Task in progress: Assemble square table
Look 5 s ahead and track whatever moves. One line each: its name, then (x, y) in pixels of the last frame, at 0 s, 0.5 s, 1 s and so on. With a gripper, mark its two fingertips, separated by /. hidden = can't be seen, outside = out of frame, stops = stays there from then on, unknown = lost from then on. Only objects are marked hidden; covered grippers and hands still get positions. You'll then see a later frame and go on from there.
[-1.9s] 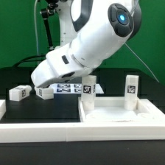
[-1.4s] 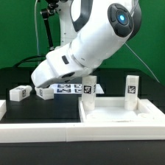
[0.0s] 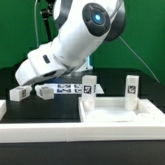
white table leg with tags: (44, 92) (44, 92) (44, 92) (44, 92) (44, 92) (44, 92) (44, 92) (44, 92) (45, 92) (46, 91) (43, 80)
gripper: (33, 84)/(51, 78) (33, 84)/(51, 78) (31, 83)/(50, 77) (29, 86)/(47, 80) (28, 88)/(47, 82) (29, 88)/(48, 82) (35, 91)/(53, 86) (32, 93)/(50, 87) (38, 92)/(46, 89) (38, 92)/(46, 89) (35, 79)/(43, 77)

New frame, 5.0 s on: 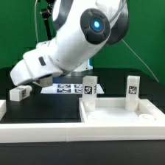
white table leg with tags: (43, 80) (38, 79) (35, 73) (39, 71) (32, 72) (45, 71) (54, 70) (75, 72) (93, 76) (97, 78) (119, 81)
gripper: (35, 79)/(43, 77) (31, 81)/(40, 78) (25, 76)/(34, 73) (28, 75)/(38, 72) (23, 76)/(33, 75) (34, 74)/(45, 73) (48, 72)/(60, 71) (61, 75)/(73, 74) (84, 79)/(97, 78) (88, 82)/(101, 80) (111, 84)/(124, 83)

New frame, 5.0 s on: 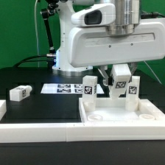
white table leg with tags: (119, 81) (124, 82) (131, 82) (138, 82) (145, 82) (148, 85) (149, 89) (150, 93) (149, 96) (149, 98) (148, 100)
gripper: (111, 84)/(124, 83) (113, 86)/(126, 85) (120, 84)/(133, 83) (135, 86)/(149, 84) (137, 85)/(150, 84) (141, 89)/(155, 88) (142, 91)/(155, 90) (142, 94)/(155, 93) (139, 97)/(152, 97) (141, 98)/(154, 97) (141, 103)/(154, 102)

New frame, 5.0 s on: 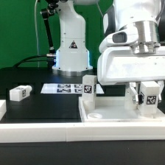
white table leg with tags: (148, 100) (150, 101) (150, 101) (150, 101) (150, 101) (150, 101) (150, 101) (150, 101) (148, 101) (144, 101) (145, 101)
gripper: (141, 103)/(154, 102) (142, 103)/(155, 102) (135, 103)/(162, 102) (134, 102)/(162, 101) (135, 95)/(163, 94) (131, 98)/(159, 95) (133, 98)/(161, 94) (133, 95)/(162, 92) (133, 94)/(157, 91) (139, 93)/(152, 91) (139, 92)/(153, 92)

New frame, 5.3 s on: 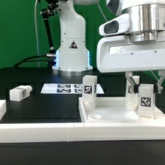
gripper: (140, 92)/(154, 92) (139, 92)/(151, 93) (140, 92)/(149, 93) (135, 92)/(161, 94) (133, 93)/(164, 93) (133, 93)/(164, 91) (133, 94)/(163, 91) (141, 93)/(155, 92) (140, 93)/(154, 92) (140, 92)/(152, 93) (141, 92)/(149, 94)

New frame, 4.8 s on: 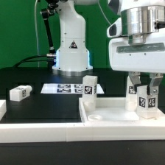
gripper: (141, 92)/(150, 94) (142, 92)/(149, 94) (135, 88)/(162, 91) (133, 91)/outside (133, 95)/(164, 93) (132, 95)/(162, 93) (139, 94)/(153, 94) (139, 94)/(154, 94) (140, 94)/(153, 95) (141, 93)/(150, 95) (142, 93)/(149, 96)

